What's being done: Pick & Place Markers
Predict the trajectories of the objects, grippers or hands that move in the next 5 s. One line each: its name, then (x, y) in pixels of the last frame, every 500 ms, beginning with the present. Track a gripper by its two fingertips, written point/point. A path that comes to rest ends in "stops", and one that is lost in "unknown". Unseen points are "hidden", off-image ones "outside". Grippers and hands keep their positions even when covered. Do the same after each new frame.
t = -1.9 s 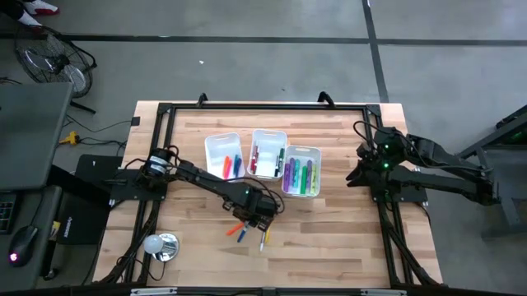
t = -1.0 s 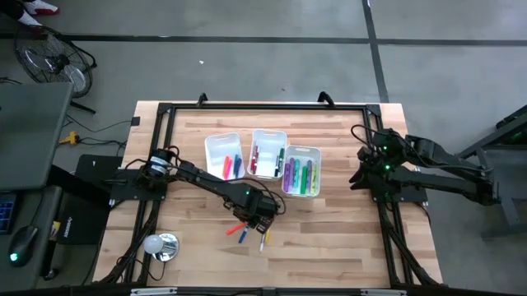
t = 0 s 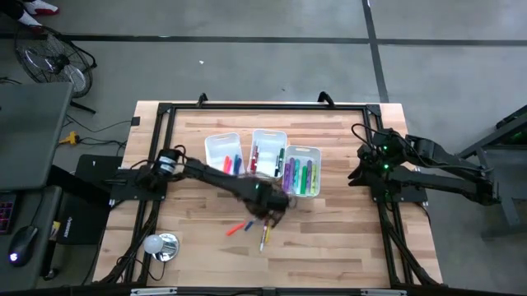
blue-capped white marker: (254, 220) (264, 196) (271, 171) (266, 153) (264, 161) (267, 164) (271, 164) stops
robot's left gripper: (259, 213)/(260, 213) (276, 192)/(276, 192) (275, 160)/(276, 160) (271, 143)/(271, 143) (265, 150)/(267, 150) (267, 151)/(271, 153) (264, 152)/(272, 155) (259, 178)/(268, 181) (264, 216)/(273, 219) (261, 227)/(271, 229) (257, 225)/(266, 228)

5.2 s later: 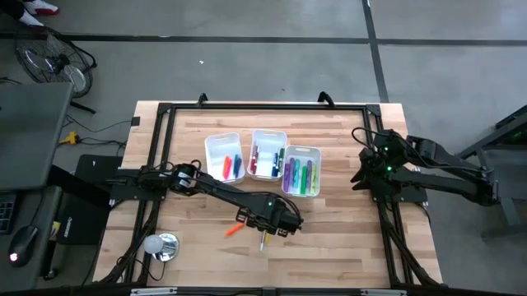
maroon-capped white marker: (264, 233) (264, 233) (264, 233) (264, 233) (263, 233) (263, 234) (265, 235) (267, 236) (271, 236) stops
robot's left gripper: (257, 225)/(266, 228) (258, 220)/(267, 224) (259, 218)/(267, 221) (258, 218)/(267, 221) (258, 225)/(267, 228) (259, 231)/(268, 234) (259, 230)/(268, 233) (265, 220)/(273, 224) (268, 224)/(277, 227) (267, 233)/(276, 236) (269, 248)/(278, 251)

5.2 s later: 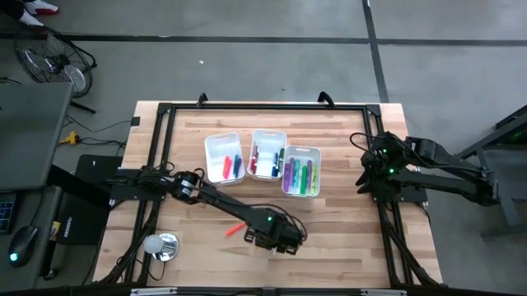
maroon-capped white marker: (275, 236) (275, 236) (275, 236) (277, 237) (293, 239) (313, 241) (333, 243) (347, 255) (356, 265) (361, 271) (360, 270)
robot's left gripper: (269, 246)/(278, 248) (273, 238)/(282, 241) (272, 241)/(276, 243) (274, 240)/(275, 240) (286, 225)/(286, 225) (300, 215)/(300, 215) (301, 220)/(301, 220) stops
robot's right gripper: (357, 192)/(355, 186) (357, 192)/(355, 186) (357, 192)/(355, 186) (356, 190)/(355, 184) (353, 188)/(352, 182) (350, 186)/(349, 180) (362, 200)/(359, 194) (365, 228)/(360, 221) (372, 264)/(367, 255) (362, 276)/(359, 266) (364, 275)/(361, 268)

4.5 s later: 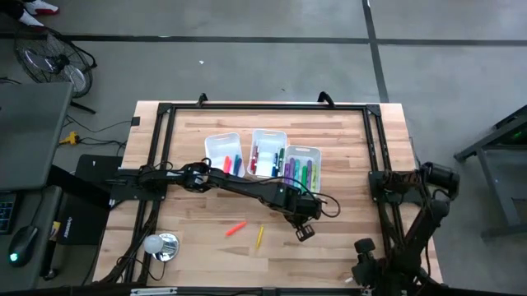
maroon-capped white marker: (361, 271) (360, 270) (360, 269) (355, 262) (344, 235) (315, 194) (280, 161) (268, 153) (270, 157) (270, 160) (270, 162)
robot's left gripper: (302, 221)/(302, 221) (302, 221)/(302, 221) (307, 203)/(307, 203) (278, 149)/(278, 149) (261, 149)/(261, 149) (236, 155)/(236, 155) (228, 155)/(228, 155) (232, 153)/(233, 153) (233, 154)/(233, 154) (234, 155)/(234, 155) (234, 162)/(234, 162)
robot's right gripper: (362, 276)/(359, 266) (364, 275)/(361, 268) (362, 270)/(362, 270) (354, 261)/(354, 261) (343, 232)/(343, 232) (323, 200)/(323, 200) (275, 155)/(275, 155) (264, 147)/(264, 147) (271, 149)/(271, 149) (268, 152)/(271, 152) (281, 138)/(284, 136)

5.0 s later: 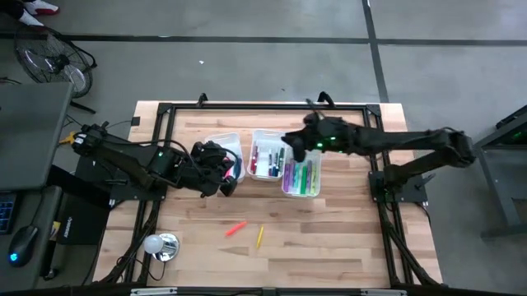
orange marker: (236, 228) (236, 228) (236, 228) (236, 228) (236, 228) (236, 228) (237, 228) (242, 228) (247, 227) hidden (228, 160)
robot's left gripper: (234, 162)/(234, 162) (240, 184)/(241, 185) (235, 210)/(241, 218) (236, 218)/(242, 226) (232, 225)/(237, 233) (233, 222)/(238, 231) (237, 227)/(238, 229) (241, 230)/(242, 231) (250, 220)/(251, 221) (238, 181)/(239, 182) (228, 156)/(229, 156)
robot's right gripper: (281, 138)/(284, 136) (311, 153)/(312, 148) (321, 177)/(321, 172) (339, 200)/(337, 195) (345, 209)/(342, 203) (346, 210)/(343, 204) (346, 210)/(343, 204) (348, 209)/(345, 203) (349, 207)/(346, 201) (348, 204)/(346, 198) (347, 202)/(344, 196)

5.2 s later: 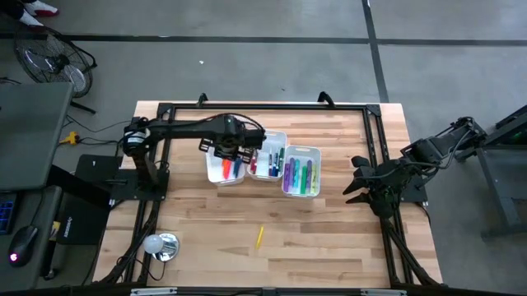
robot's left gripper: (225, 155)/(227, 155) (223, 163)/(225, 164) (227, 165)/(228, 165) (226, 163)/(233, 164) (225, 154)/(233, 156) (234, 165)/(241, 167) (246, 195)/(254, 198) (251, 211)/(259, 213) (259, 227)/(267, 229) (259, 230)/(267, 233) (256, 230)/(264, 233)
robot's right gripper: (347, 202)/(344, 196) (345, 200)/(343, 193) (345, 199)/(343, 193) (345, 199)/(343, 193) (345, 200)/(344, 193) (346, 200)/(344, 194) (348, 202)/(346, 196) (349, 202)/(347, 196) (353, 203)/(351, 197) (359, 200)/(356, 194) (362, 198)/(359, 192)

